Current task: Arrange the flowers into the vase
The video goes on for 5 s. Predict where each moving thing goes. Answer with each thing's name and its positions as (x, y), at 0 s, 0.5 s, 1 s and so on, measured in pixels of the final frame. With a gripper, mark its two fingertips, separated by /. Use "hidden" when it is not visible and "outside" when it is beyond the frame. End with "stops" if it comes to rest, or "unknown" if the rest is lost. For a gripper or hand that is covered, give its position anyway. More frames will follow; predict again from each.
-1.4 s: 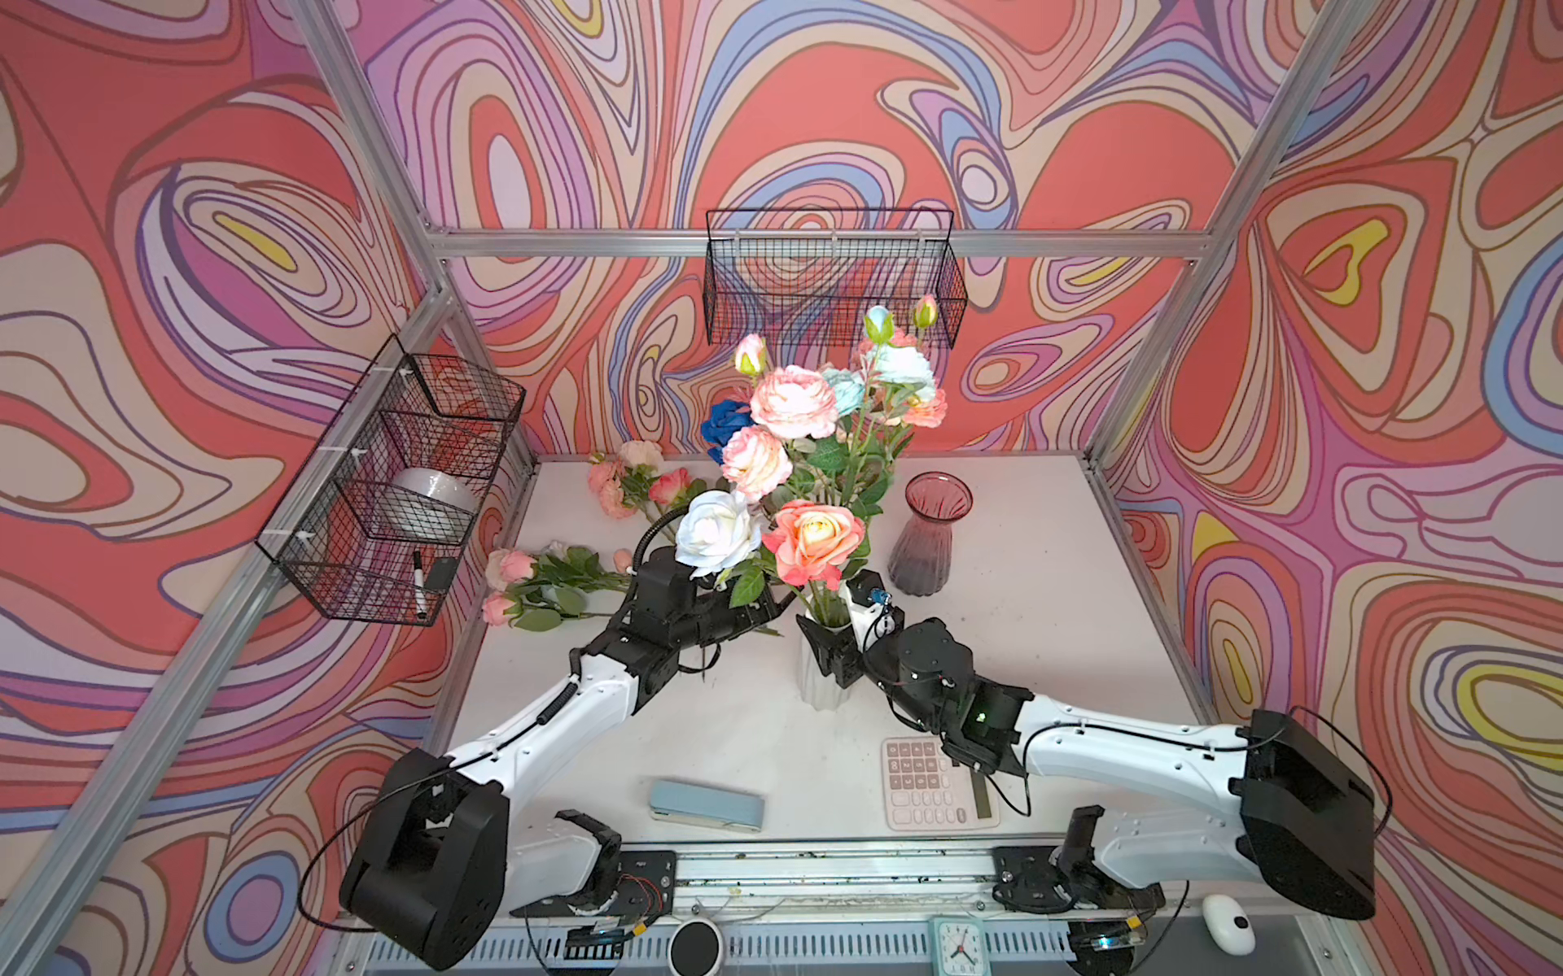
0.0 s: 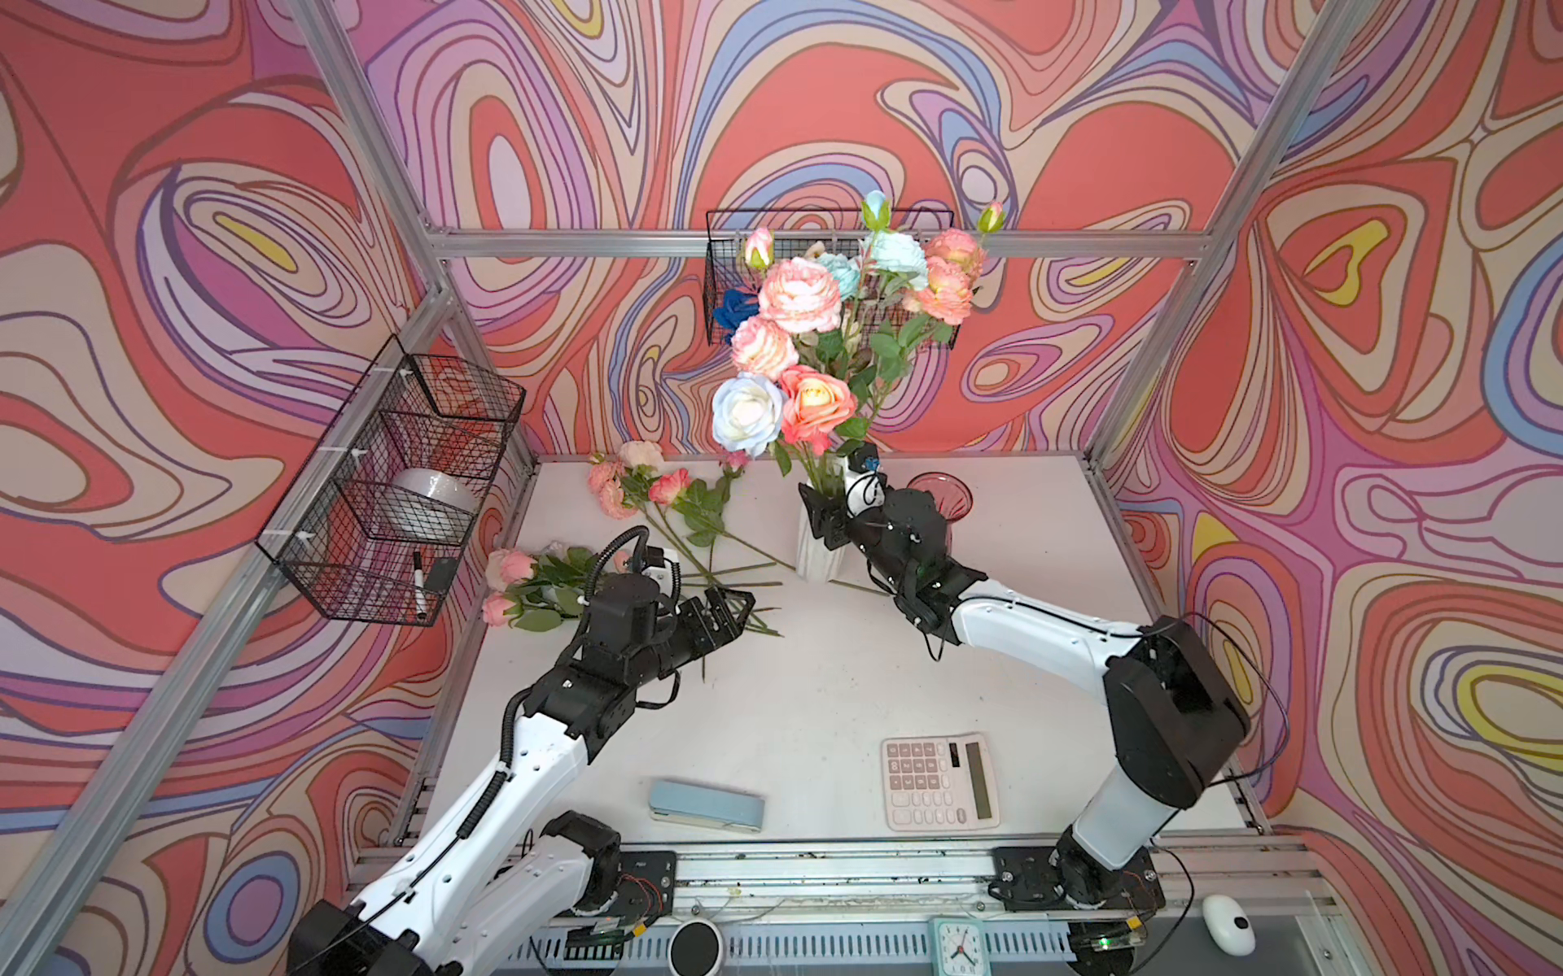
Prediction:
red glass vase: (928, 534) (928, 534) (928, 534) (928, 534) (928, 534) (930, 534) (933, 534) (937, 534) (895, 568) (842, 610) (808, 644)
robot's right gripper: (801, 483)/(840, 467) (794, 471)/(831, 458) (787, 469)/(837, 453) (803, 463)/(856, 448) (865, 505)/(921, 501) (969, 498)/(1015, 520) (953, 490)/(982, 504) (966, 506)/(971, 508) (969, 547)/(973, 548) (872, 598)/(875, 599) (831, 611)/(834, 611)

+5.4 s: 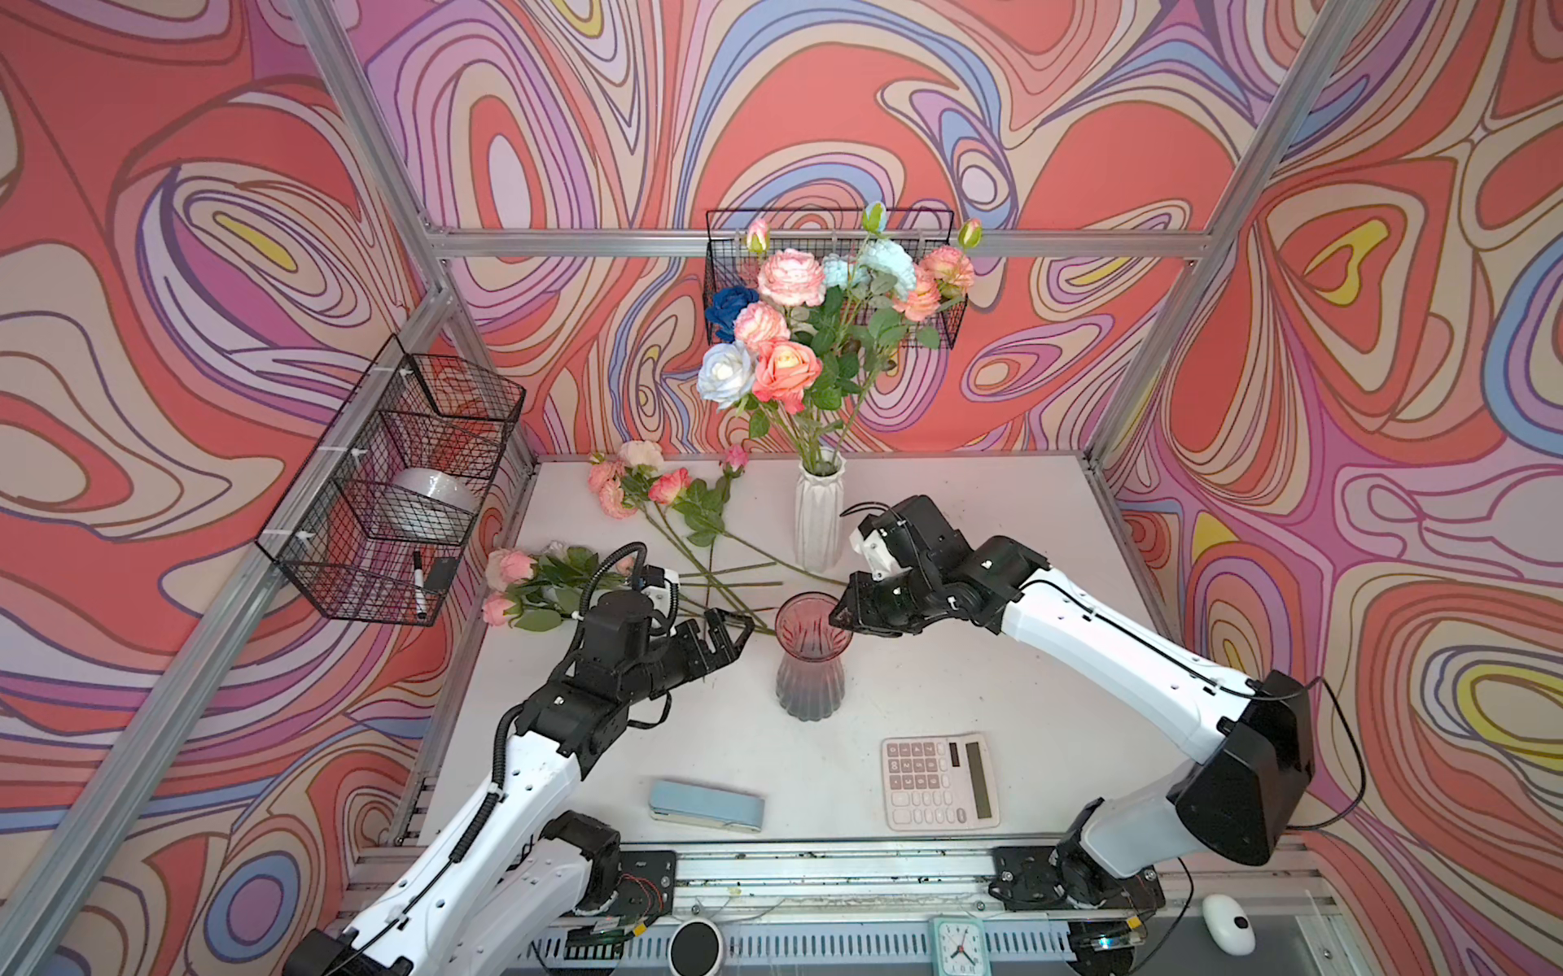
coral rose: (742, 529) (742, 529) (742, 529) (742, 529) (742, 529) (744, 532) (748, 531) (729, 517) (652, 493) (598, 439) (676, 415)
robot's left gripper: (708, 644)/(751, 623) (705, 635)/(749, 614) (705, 594)/(736, 574) (715, 553)/(740, 536) (732, 552)/(747, 529) (741, 540)/(746, 530) (753, 535)/(754, 533) (729, 518)/(730, 515) (657, 496)/(659, 493) (583, 468)/(587, 466) (737, 442)/(741, 443)
robot's right gripper: (830, 620)/(843, 621) (831, 590)/(864, 592) (876, 584)/(893, 583) (903, 600)/(918, 599) (920, 602)/(933, 601) (928, 600)/(941, 599) (935, 602)/(947, 601) (942, 602)/(954, 601) stops

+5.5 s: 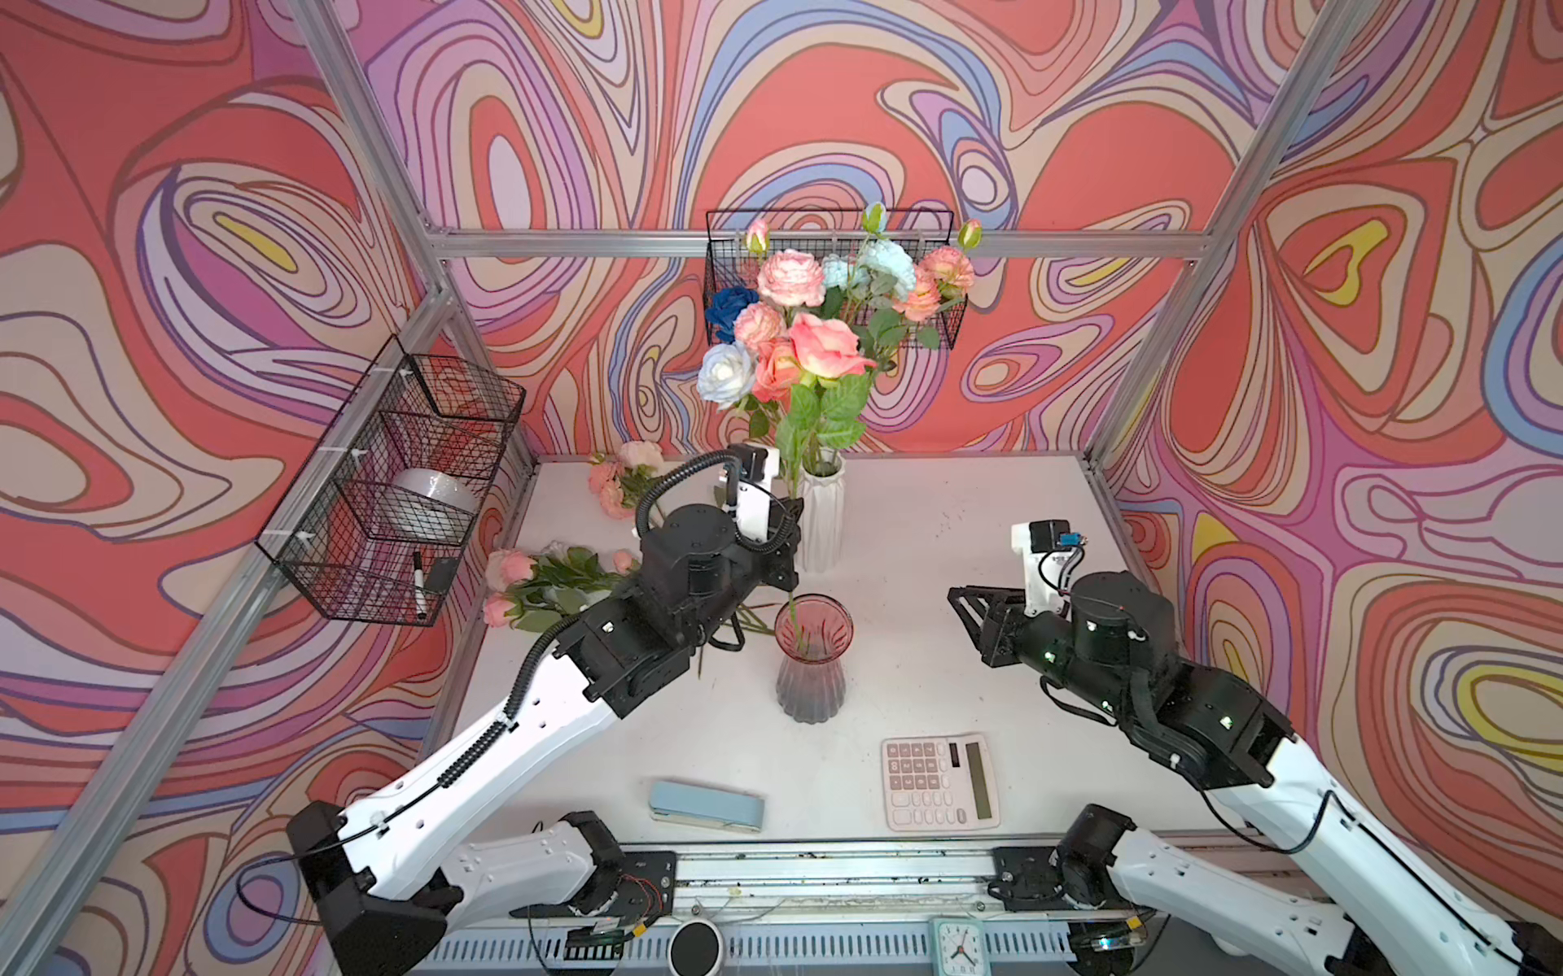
coral rose: (811, 464) (816, 542) (818, 525) stops
hot pink rose: (720, 547) (720, 547) (720, 547) (720, 547) (720, 547) (720, 547) (717, 549) (705, 551) (685, 544) (666, 518) (647, 478)
robot's left gripper: (799, 503)/(802, 504) (804, 559)/(829, 569) (748, 555)/(794, 570) (658, 607)/(701, 595) (692, 551)/(727, 536) (703, 546)/(733, 540) (710, 552)/(721, 551) (703, 540)/(705, 540) (678, 524)/(680, 524) (670, 503)/(673, 503) (671, 530)/(674, 530)
robot's right gripper: (950, 592)/(962, 591) (944, 595)/(957, 594) (922, 604)/(947, 602) (906, 614)/(927, 612) (908, 612)/(928, 610) (921, 614)/(941, 611) (920, 614)/(941, 611) (923, 614)/(944, 611) (924, 614)/(945, 611) (925, 607)/(947, 606) (909, 608)/(938, 601)

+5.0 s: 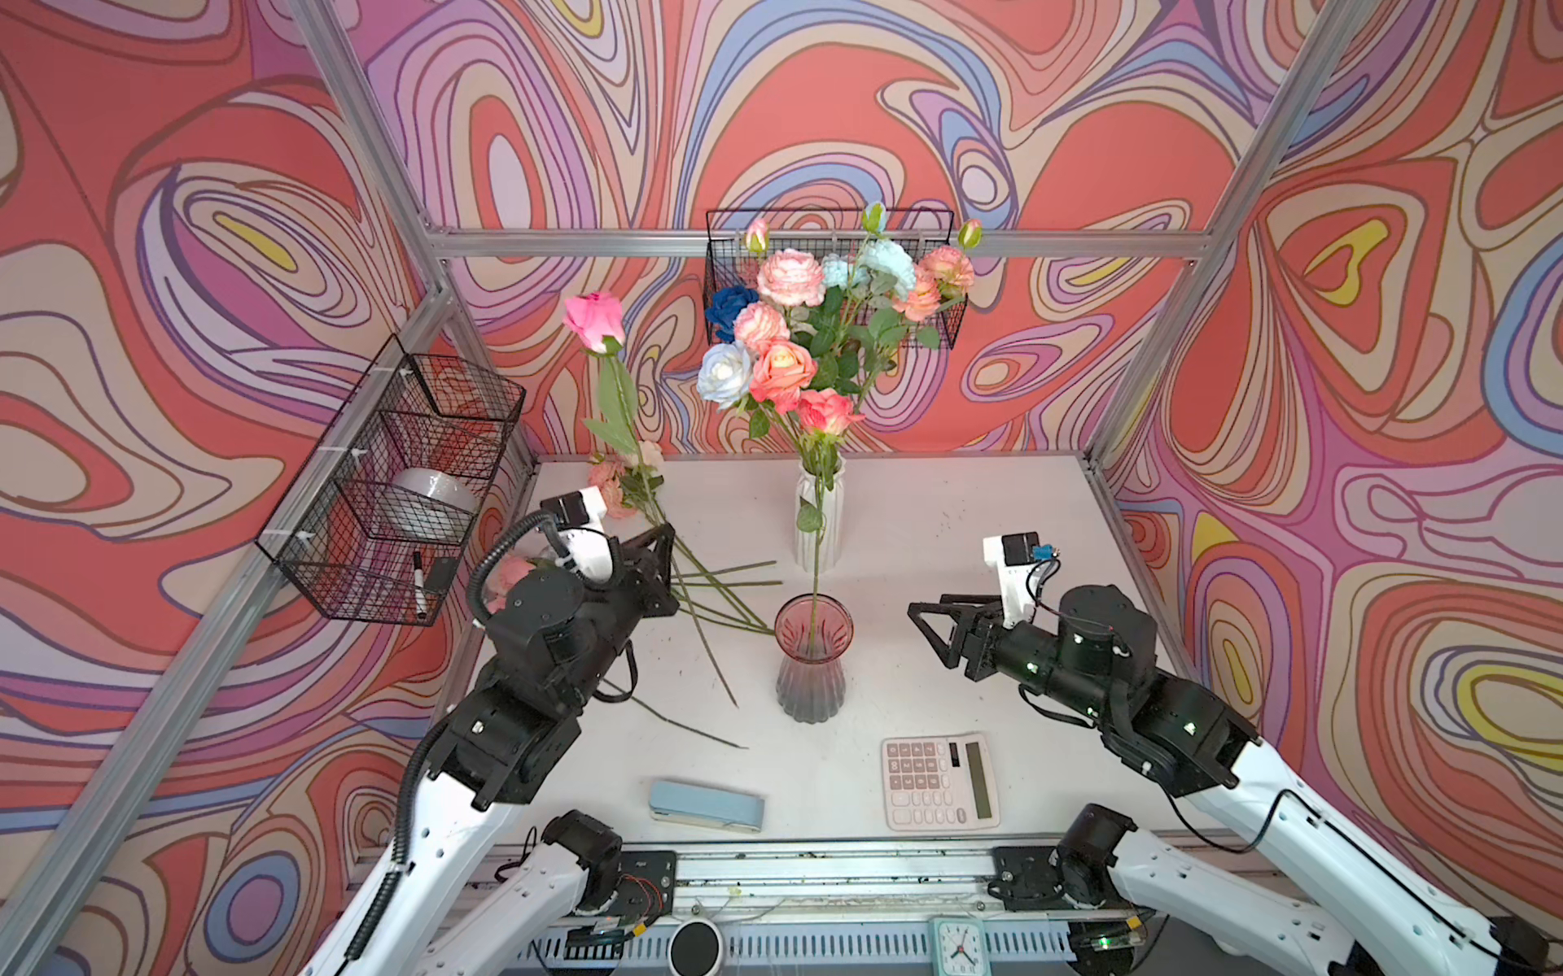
hot pink rose: (647, 478) (750, 560) (771, 566) (799, 566) (854, 491) (845, 474) (821, 540) (836, 552) (850, 543) stops
robot's left gripper: (671, 530)/(674, 529) (759, 620)/(760, 622) (783, 636)/(783, 637) (780, 626)/(787, 650) (672, 602)/(715, 615) (653, 614)/(703, 616) (655, 618)/(707, 614) (665, 619)/(715, 601) (676, 589)/(704, 565) (684, 601)/(704, 578) (681, 621)/(696, 602)
robot's right gripper: (909, 608)/(938, 601) (851, 625)/(861, 601) (774, 619)/(778, 597) (780, 588)/(780, 588) (879, 490)/(879, 490) (820, 500)/(820, 500) (812, 561)/(822, 556) (828, 582)/(867, 566) (869, 603)/(898, 587) (898, 607)/(927, 592) (902, 608)/(932, 593)

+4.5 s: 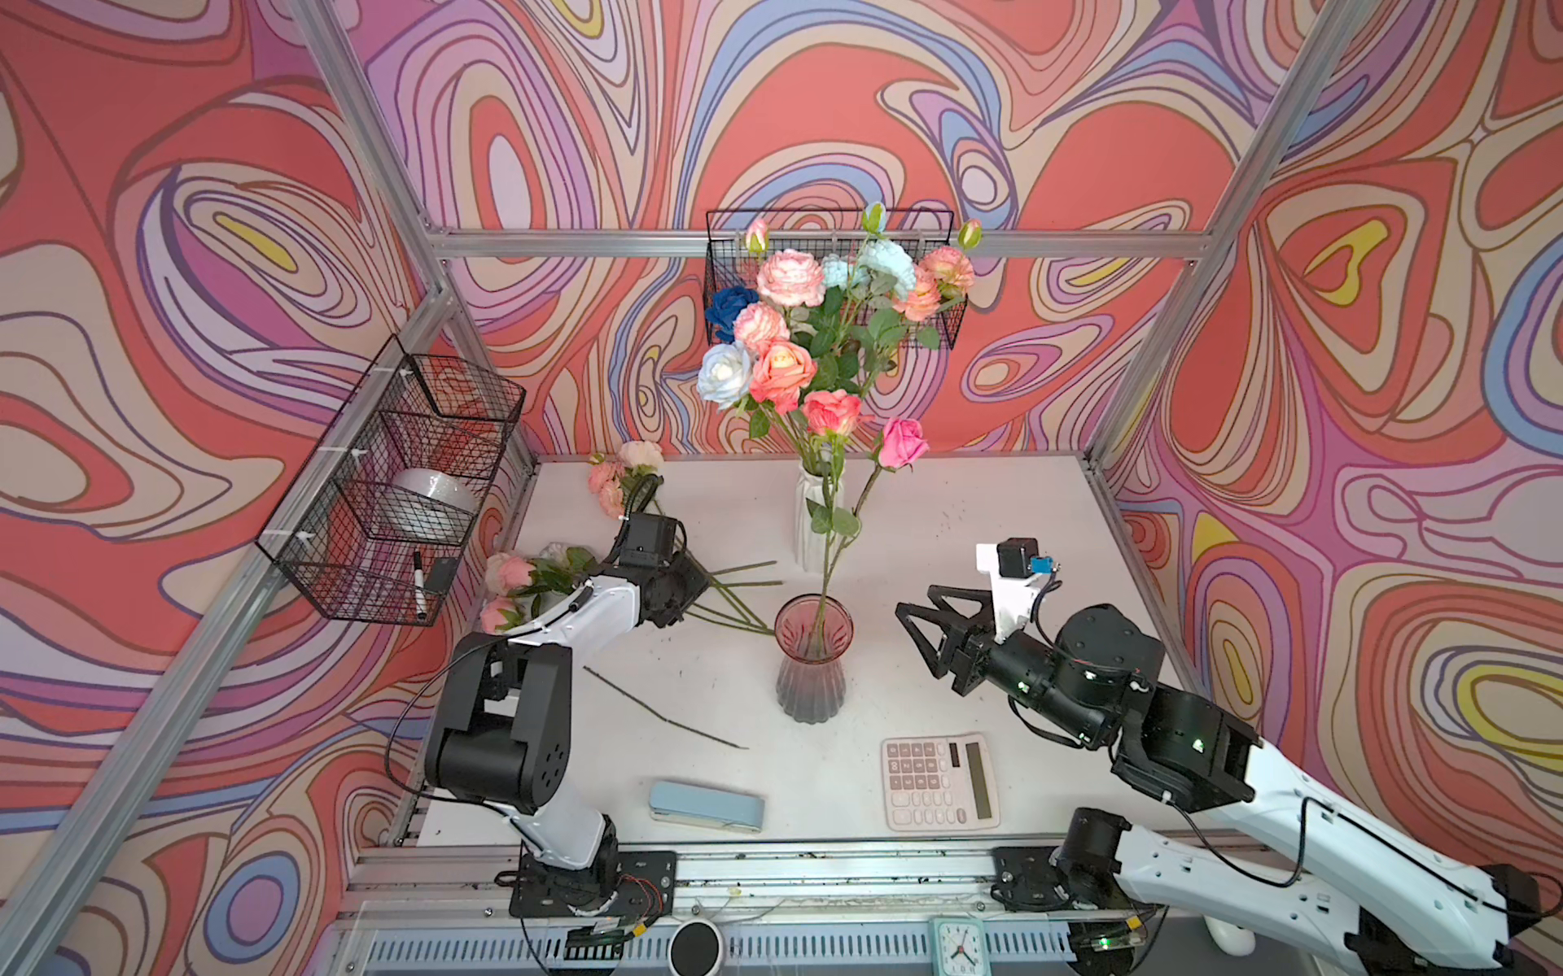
pale pink rose: (613, 590) (613, 591) (613, 584) (613, 538) (605, 518) (628, 489) (666, 471) (696, 482) (753, 460) (812, 429) (813, 483)
robot's left gripper: (684, 600)/(704, 578) (681, 621)/(696, 602) (678, 618)/(683, 613) (666, 569)/(667, 567) (634, 539)/(636, 537) (676, 552)/(678, 552) (722, 584)/(723, 585) (732, 610)/(732, 611) (729, 592)/(738, 621) (656, 594)/(698, 594) (645, 604)/(691, 598)
robot's right gripper: (898, 607)/(927, 592) (902, 608)/(932, 593) (912, 608)/(942, 594) (912, 608)/(942, 594) (911, 606)/(944, 590) (922, 602)/(950, 578) (783, 610)/(800, 578) (706, 541)/(719, 517) (733, 533)/(733, 533) (840, 475)/(840, 475) (792, 519)/(792, 519)

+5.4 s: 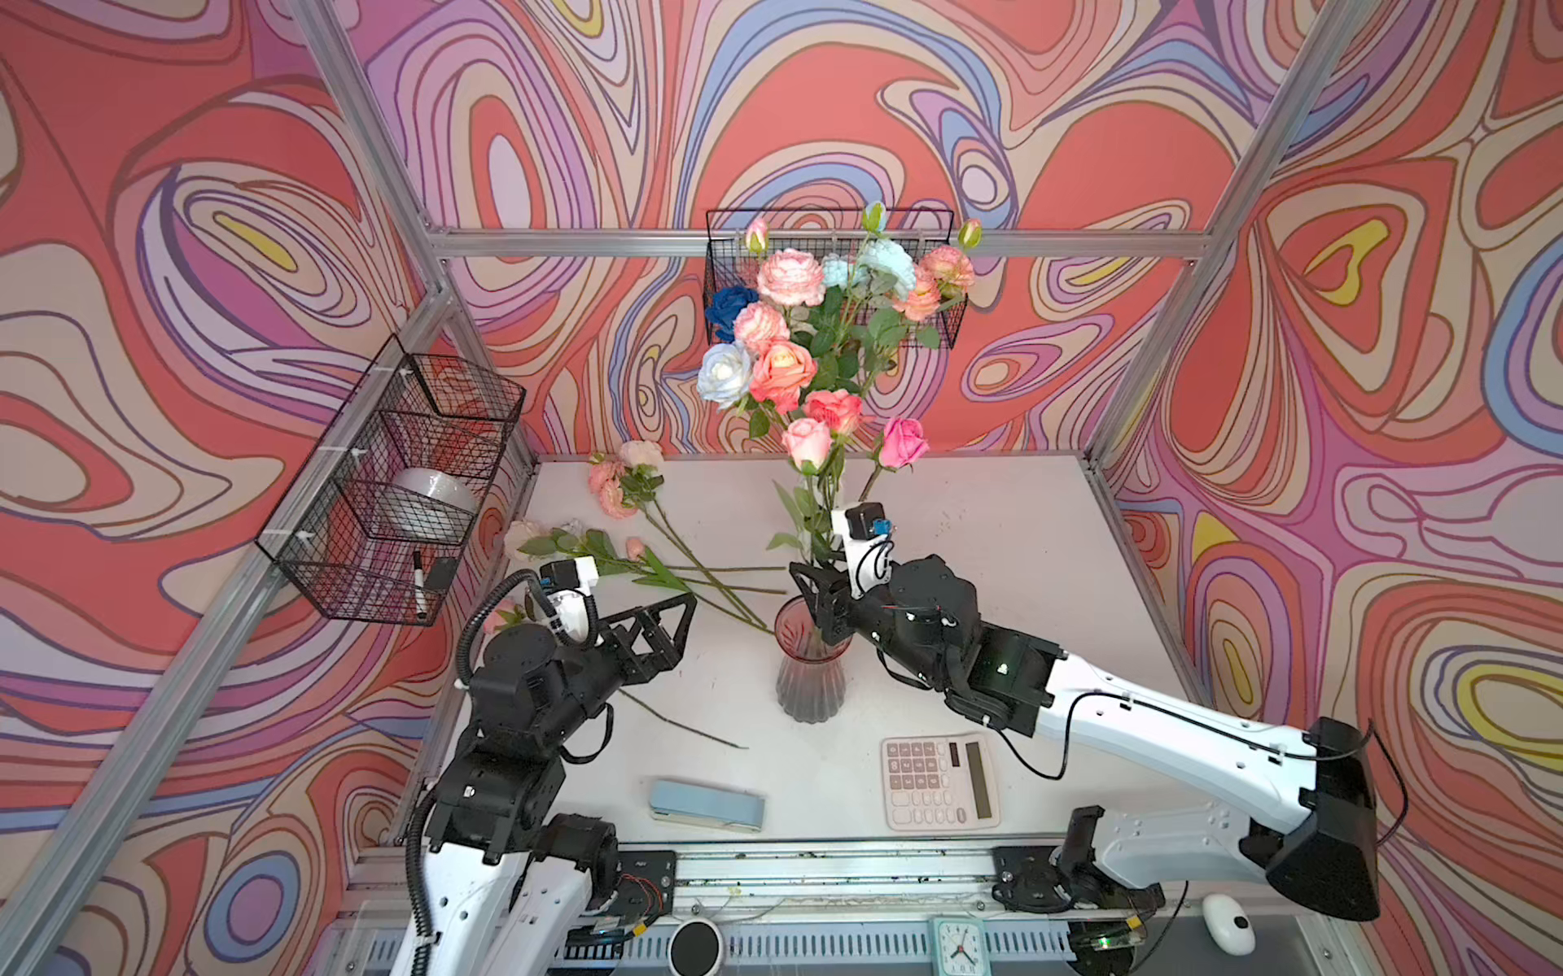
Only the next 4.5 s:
pale pink tulip: (691, 588) (691, 588) (691, 588) (689, 587) (679, 581) (669, 575) (649, 538) (668, 550) (712, 583) (718, 595)
robot's left gripper: (646, 610)/(693, 598) (651, 617)/(697, 592) (672, 606)/(709, 575) (685, 593)/(708, 575) (685, 602)/(699, 592) (678, 598)/(680, 595) (651, 550)/(654, 548) (675, 569)/(677, 568) (722, 606)/(723, 608) (729, 616)/(730, 628)
robot's right gripper: (791, 567)/(814, 556) (823, 587)/(858, 573) (871, 602)/(900, 589) (904, 603)/(932, 592) (906, 603)/(935, 593) (906, 604)/(936, 593) (918, 606)/(947, 593) (826, 642)/(846, 615) (739, 678)/(754, 642) (706, 668)/(706, 668)

